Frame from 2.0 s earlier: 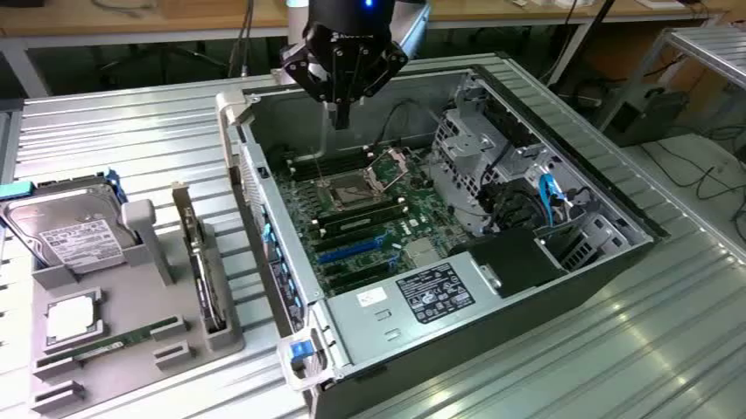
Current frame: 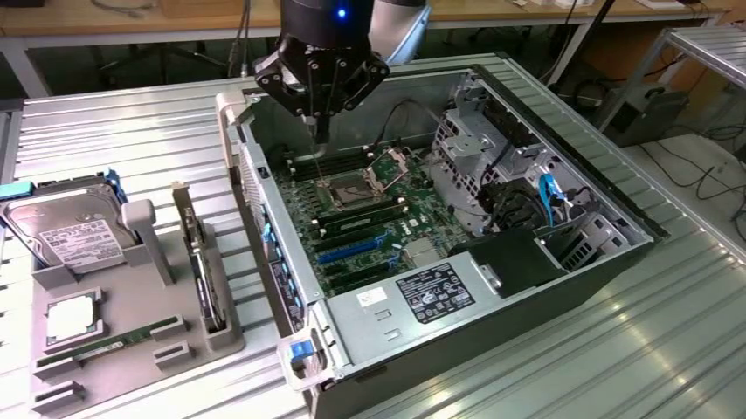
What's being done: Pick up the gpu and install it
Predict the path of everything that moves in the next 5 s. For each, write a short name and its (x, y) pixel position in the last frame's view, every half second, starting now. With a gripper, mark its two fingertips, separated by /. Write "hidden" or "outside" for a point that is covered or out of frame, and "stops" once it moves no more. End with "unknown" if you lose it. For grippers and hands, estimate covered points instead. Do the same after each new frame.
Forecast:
gripper: (320, 138)/(319, 138) (303, 147)/(303, 147) (286, 155)/(286, 155) (265, 163)/(265, 163) (243, 173)/(242, 173) (217, 185)/(216, 185) (191, 198)/(190, 198) (185, 202)/(184, 202) (185, 202)/(184, 202) (185, 202)/(184, 202) (196, 201)/(173, 204)

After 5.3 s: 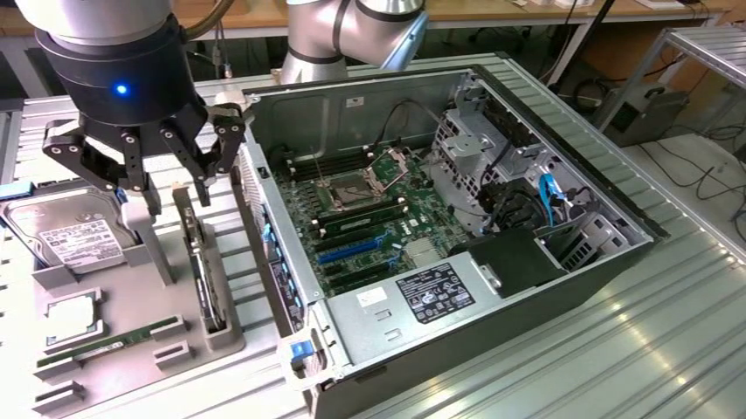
gripper: (206, 198)/(162, 205) (206, 198)/(162, 205) (206, 198)/(162, 205) (206, 198)/(162, 206) (206, 205)/(163, 213) (205, 212)/(163, 220) (207, 218)/(166, 226) (206, 224)/(166, 232) (206, 230)/(166, 238) (207, 235)/(168, 244) (208, 240)/(170, 249)

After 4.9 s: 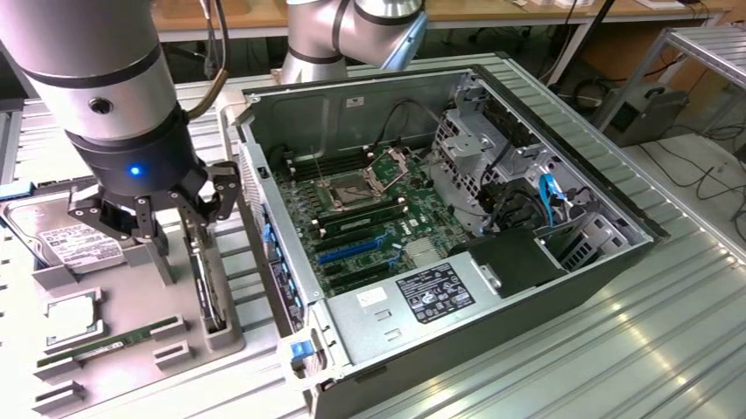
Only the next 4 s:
gripper: (208, 239)/(170, 248) (210, 245)/(172, 253) (212, 251)/(175, 260) (213, 257)/(177, 265) (216, 262)/(181, 271) (217, 265)/(182, 274) (217, 266)/(183, 274) (211, 268)/(190, 273) (208, 269)/(193, 272)

